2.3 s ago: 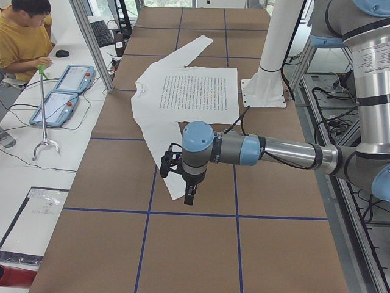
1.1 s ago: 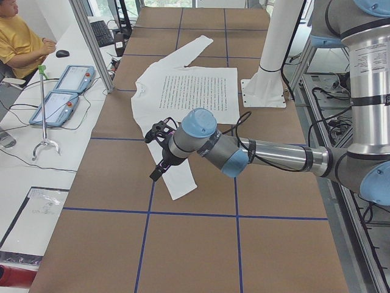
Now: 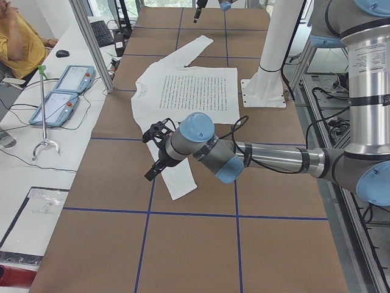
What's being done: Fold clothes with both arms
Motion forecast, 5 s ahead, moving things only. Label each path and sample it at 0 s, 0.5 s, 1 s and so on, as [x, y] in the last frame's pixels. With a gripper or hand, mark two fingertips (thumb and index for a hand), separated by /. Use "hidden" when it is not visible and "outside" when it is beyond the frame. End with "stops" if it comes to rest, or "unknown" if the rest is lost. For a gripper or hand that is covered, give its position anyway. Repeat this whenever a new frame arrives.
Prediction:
hand on the left: [10, 8]/[16, 7] [10, 9]/[15, 8] [9, 9]/[14, 8] [11, 17]/[16, 16] [17, 42]/[23, 42] [20, 59]/[24, 61] [24, 76]/[26, 80] [25, 86]/[26, 91] [21, 92]/[21, 97] [14, 101]/[13, 107] [14, 101]/[13, 107]
robot's right gripper: [195, 25]/[195, 21] [199, 36]/[199, 31] [201, 39]/[201, 34] [201, 39]/[201, 35] [202, 39]/[201, 36] [202, 39]/[202, 37] [202, 38]/[202, 37] [200, 30]/[200, 30] [187, 24]/[187, 24] [170, 29]/[170, 29] [159, 54]/[160, 54]

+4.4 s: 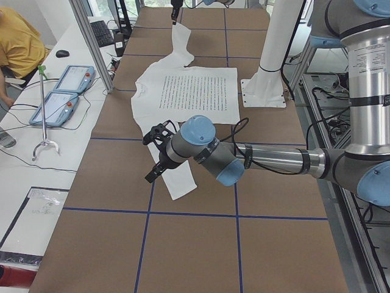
robot's left gripper: [149, 178]/[165, 163] [149, 180]/[165, 164] [150, 184]/[165, 168] [150, 186]/[165, 170] [150, 186]/[165, 170] [149, 185]/[165, 169] [152, 177]/[168, 163] [168, 177]/[182, 164] [177, 186]/[191, 174] [183, 189]/[197, 179] [186, 190]/[198, 181]
robot's right gripper: [174, 26]/[174, 26] [162, 44]/[162, 44] [161, 78]/[161, 77] [160, 87]/[160, 87] [155, 90]/[158, 86] [149, 82]/[155, 74] [149, 62]/[153, 54] [163, 37]/[163, 31] [178, 22]/[175, 17] stops

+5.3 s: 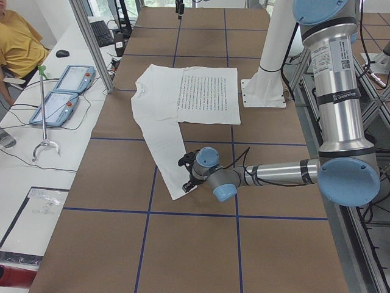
white long-sleeved printed shirt: [179, 107] [179, 107] [179, 107] [179, 105] [179, 103] [180, 100] [182, 97] [183, 96] stops
robot's left gripper: [187, 190]/[197, 183] [189, 190]/[198, 183] [193, 184]/[193, 184] [180, 169]/[181, 169] [151, 139]/[152, 138] [141, 97]/[141, 97] [153, 69]/[153, 69] [166, 60]/[166, 60] [178, 61]/[179, 61] [182, 64]/[184, 60] [171, 71]/[179, 61]
robot's right gripper: [180, 21]/[177, 15] [180, 21]/[177, 15] [179, 21]/[177, 15] [180, 20]/[177, 15] [179, 21]/[177, 15] [179, 21]/[177, 15] [179, 21]/[177, 15] [179, 21]/[177, 15] [180, 21]/[178, 15] [179, 21]/[177, 16] [176, 28]/[175, 21]

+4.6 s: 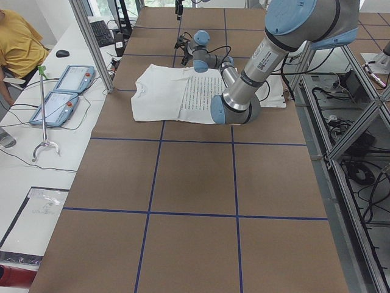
robot's left gripper: [181, 66]/[185, 59] [167, 73]/[175, 64] [154, 77]/[166, 70] [157, 72]/[171, 66] [158, 73]/[172, 66] [158, 73]/[172, 66] [158, 73]/[172, 67] [159, 73]/[172, 67] [160, 75]/[173, 67] [172, 77]/[181, 66] [198, 84]/[202, 70]
robot's right gripper: [178, 22]/[177, 16] [175, 32]/[174, 25] [176, 52]/[176, 44] [178, 72]/[178, 64] [180, 79]/[180, 70] [183, 80]/[182, 70] [185, 79]/[184, 70] [188, 70]/[186, 61] [183, 57]/[181, 48] [186, 44]/[186, 37] [201, 37]/[203, 34]

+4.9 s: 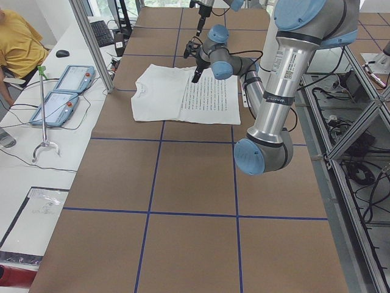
robot's left gripper: [193, 82]/[198, 69] [216, 93]/[218, 80] [236, 112]/[235, 99] [239, 121]/[237, 110] [239, 121]/[237, 112] [238, 122]/[237, 114] [237, 123]/[237, 115] [237, 125]/[237, 117] [237, 123]/[237, 120] [237, 114]/[237, 114] [233, 103]/[233, 103]
robot's right gripper: [198, 37]/[199, 34] [213, 45]/[214, 41] [223, 53]/[224, 48] [224, 54]/[225, 49] [224, 54]/[225, 49] [225, 54]/[225, 49] [224, 55]/[225, 50] [224, 55]/[225, 50] [224, 55]/[225, 50] [225, 56]/[226, 51] [229, 62]/[230, 57]

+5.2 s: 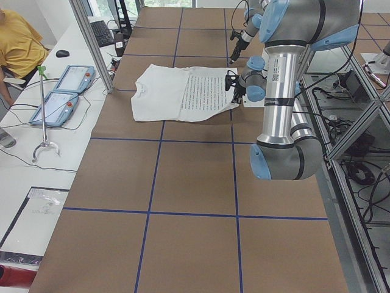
white long-sleeved printed shirt: [183, 93] [183, 93] [183, 93] [183, 93] [183, 93] [183, 93] [183, 93] [183, 93] [184, 92] [186, 89] [189, 86]
robot's left gripper: [233, 103]/[233, 102] [233, 102]/[233, 102] [233, 102]/[233, 102] [233, 102]/[232, 101] [232, 102]/[232, 101] [233, 102]/[232, 101] [232, 102]/[232, 101] [232, 101]/[232, 101] [232, 101]/[232, 101] [233, 100]/[233, 100] [234, 88]/[234, 88]
robot's right gripper: [230, 65]/[231, 60] [231, 70]/[232, 66] [231, 71]/[232, 67] [231, 71]/[231, 68] [232, 70]/[232, 69] [232, 68]/[232, 67] [233, 71]/[233, 65] [233, 73]/[234, 68] [233, 72]/[233, 69] [232, 69]/[232, 68] [234, 47]/[234, 46]

